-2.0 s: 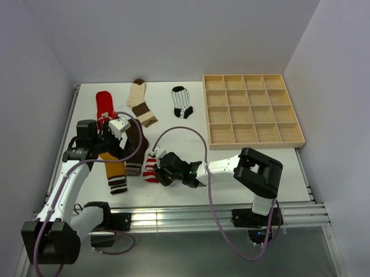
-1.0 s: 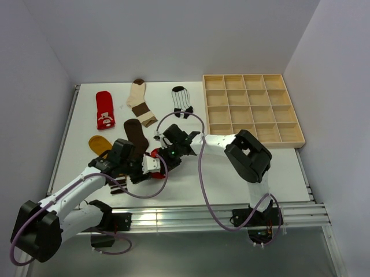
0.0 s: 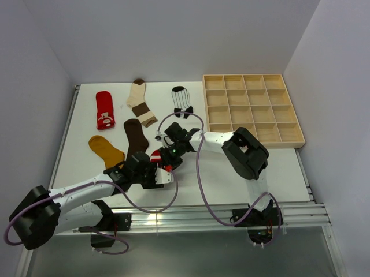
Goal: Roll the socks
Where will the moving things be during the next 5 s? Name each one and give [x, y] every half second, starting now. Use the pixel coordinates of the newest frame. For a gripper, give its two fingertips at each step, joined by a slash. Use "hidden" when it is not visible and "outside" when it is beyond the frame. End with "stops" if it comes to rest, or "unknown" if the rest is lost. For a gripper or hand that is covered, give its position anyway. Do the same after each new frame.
red and white striped sock: [160, 164] [161, 165] [163, 165] [163, 169] [162, 171] [160, 171] stops
robot's left gripper: [158, 169]/[159, 181] [159, 170]/[159, 180] [161, 175]/[161, 175] [160, 179]/[160, 179] [156, 178]/[156, 178] stops
robot's right gripper: [163, 175]/[164, 174] [164, 175]/[165, 174] [165, 175]/[167, 174] [171, 174]/[179, 172] [180, 164]/[188, 162] [166, 177]/[174, 171] [155, 186]/[161, 178] [151, 188]/[157, 180] [152, 186]/[158, 178] stops

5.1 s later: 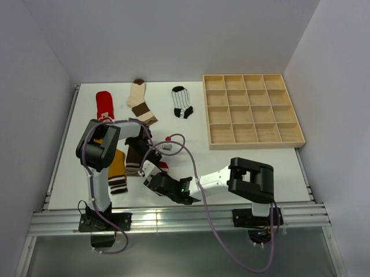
robot's left gripper: [155, 180]/[156, 181] [155, 175]/[155, 177] [150, 152]/[152, 154] [130, 130]/[136, 134] [135, 141]/[141, 151] [145, 161]/[148, 174] [153, 163]/[154, 175] [153, 166]/[154, 178] [156, 171]/[156, 173] [158, 172]/[158, 173] [159, 173]/[159, 174]
robot's right gripper: [154, 184]/[159, 177] [155, 181]/[157, 179] [155, 180]/[157, 179] [160, 177]/[162, 176] [157, 173]/[158, 172] [157, 173]/[158, 172] [158, 173]/[159, 172] [158, 173]/[159, 172] [159, 172]/[160, 172] [161, 172]/[166, 170] [172, 170]/[180, 167]

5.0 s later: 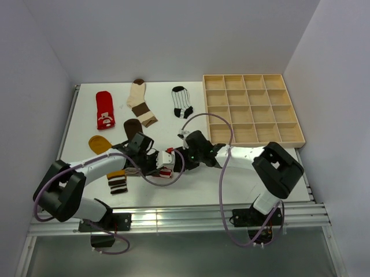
red and white striped sock: [164, 169] [160, 169] [157, 176] [155, 179] [154, 179] [154, 179] [154, 179] [154, 178] [154, 177] [154, 175] hidden
robot's left gripper: [159, 172]/[159, 174] [157, 171]/[157, 172] [156, 179]/[156, 179] [153, 183]/[153, 183] [153, 183]/[153, 183] [152, 180]/[153, 181] [151, 164]/[153, 166] [132, 137]/[136, 142] [136, 151]/[140, 164] [143, 159]/[145, 173] [148, 164]/[148, 179]
robot's right gripper: [174, 170]/[182, 167] [184, 169]/[191, 166] [159, 178]/[166, 170] [156, 186]/[162, 177] [157, 187]/[161, 180] [158, 184]/[158, 184] [158, 181]/[158, 180] [158, 181]/[158, 180] [158, 178]/[158, 178] stops

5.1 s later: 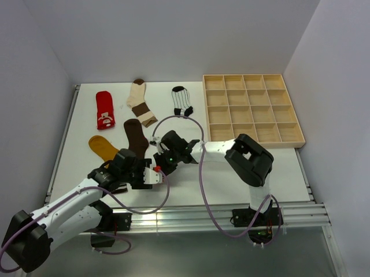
robot's left gripper: [148, 166]/[149, 181] [149, 170]/[149, 185] [151, 171]/[152, 180] [153, 172]/[153, 178] [156, 175]/[156, 180] [157, 177]/[157, 181] stops
robot's right gripper: [158, 177]/[159, 177] [158, 177]/[159, 177] [158, 177]/[159, 177] [159, 176]/[160, 176] [162, 178]/[168, 174] [176, 172]/[184, 169] [187, 167]/[195, 164] [174, 186]/[182, 179] [163, 188]/[170, 180] [159, 189]/[166, 179] [156, 186]/[162, 176]

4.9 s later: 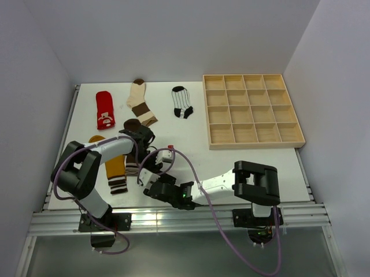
red and white striped sock: hidden hidden hidden hidden hidden hidden hidden [167, 162] [188, 122] [206, 84] hidden
robot's left gripper: [157, 178]/[157, 181] [157, 178]/[156, 181] [155, 180]/[155, 182] [155, 179]/[154, 181] [153, 172]/[153, 175] [152, 155]/[152, 157] [138, 127]/[140, 127] [122, 108]/[125, 109] [121, 107]/[123, 107] stops
robot's right gripper: [156, 186]/[162, 176] [157, 185]/[162, 175] [157, 185]/[161, 175] [157, 184]/[160, 177] [157, 180]/[160, 174] [157, 180]/[160, 174] [160, 175]/[163, 170] [169, 166]/[173, 163] [181, 132]/[186, 130] [208, 86]/[213, 86] [219, 91]/[224, 90]

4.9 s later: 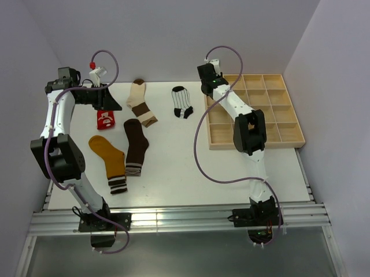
dark brown sock with striped cuff: [136, 147] [136, 147] [136, 147] [136, 147] [136, 147] [136, 147] [136, 147] [136, 147] [136, 147] [138, 151] [144, 158]
robot's left gripper: [119, 107]/[122, 108] [119, 108]/[121, 109] [119, 109]/[121, 110] [119, 110]/[121, 111] [119, 111]/[121, 112] [119, 112]/[122, 112] [120, 113]/[122, 113] [120, 130]/[123, 132] [133, 140]/[137, 143] [132, 143]/[137, 147] [145, 150]/[150, 154]
robot's right gripper: [217, 91]/[222, 91] [219, 97]/[223, 95] [215, 99]/[219, 97] [213, 103]/[218, 101] [213, 103]/[218, 101] [211, 104]/[219, 101] [210, 98]/[220, 96] [215, 77]/[227, 76] [221, 85]/[233, 86] [224, 97]/[237, 97] [225, 105]/[238, 106]

